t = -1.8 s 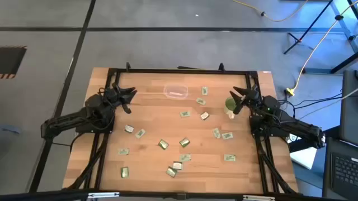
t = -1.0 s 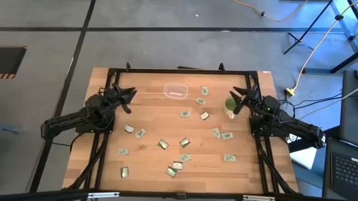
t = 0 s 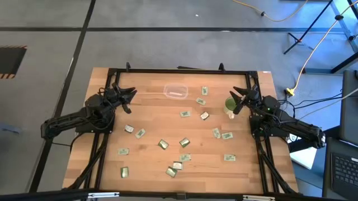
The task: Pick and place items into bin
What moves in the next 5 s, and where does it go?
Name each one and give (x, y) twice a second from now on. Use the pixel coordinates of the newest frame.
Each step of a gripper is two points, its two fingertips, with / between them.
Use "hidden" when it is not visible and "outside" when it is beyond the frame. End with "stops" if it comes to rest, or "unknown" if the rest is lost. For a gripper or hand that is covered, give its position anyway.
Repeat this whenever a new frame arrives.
robot's right gripper: (230, 91)/(233, 87) (230, 91)/(233, 87) (230, 91)/(233, 87) (230, 91)/(233, 86) (233, 86)/(236, 81) (213, 76)/(217, 73) (202, 87)/(204, 84) (203, 89)/(205, 87) stops

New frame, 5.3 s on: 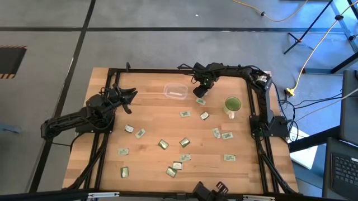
light green packet: (205, 90) hidden hidden hidden hidden (177, 92) stops
robot's right gripper: (204, 92)/(206, 91) (205, 90)/(206, 90) (190, 87)/(190, 86) (179, 89)/(179, 89) (179, 90)/(179, 90) (179, 90)/(179, 90) (179, 91)/(180, 89) (197, 99)/(198, 97) (199, 102)/(199, 100) (199, 102)/(199, 101) (197, 97)/(198, 97)

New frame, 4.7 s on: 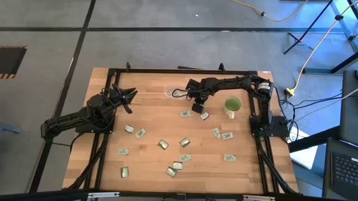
robot's right gripper: (199, 101)/(199, 101) (192, 91)/(192, 91) (178, 88)/(178, 88) (178, 93)/(178, 93) (179, 90)/(179, 88) (188, 109)/(188, 106) (202, 116)/(203, 113) stops

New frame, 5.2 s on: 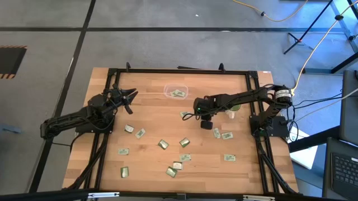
robot's right gripper: (202, 117)/(202, 114) (202, 118)/(202, 114) (202, 117)/(202, 115) (190, 109)/(190, 109) (176, 86)/(177, 86) (178, 90)/(178, 89) (180, 93)/(181, 89) (190, 111)/(190, 107) (188, 115)/(188, 111) (188, 116)/(188, 113) (188, 114)/(188, 114)

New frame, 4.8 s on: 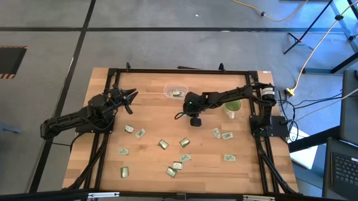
light green packet: (186, 114) hidden hidden (180, 93) stops
robot's right gripper: (188, 115)/(188, 114) (183, 108)/(183, 108) (179, 89)/(179, 89) (181, 93)/(181, 93) (183, 94)/(184, 91) (198, 118)/(198, 114) (211, 130)/(212, 126) (213, 133)/(215, 130) (214, 132)/(214, 131) (190, 112)/(190, 111) (178, 88)/(179, 88)

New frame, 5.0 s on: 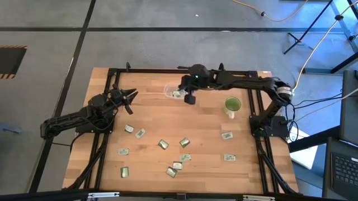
robot's right gripper: (178, 88)/(179, 88) (178, 88)/(178, 88) (179, 88)/(179, 88) (180, 88)/(180, 85) (197, 114)/(197, 110) (226, 131)/(228, 128) (230, 136)/(232, 134) (231, 138)/(232, 135) (232, 136)/(232, 136) (213, 133)/(213, 133) (185, 98)/(185, 98)

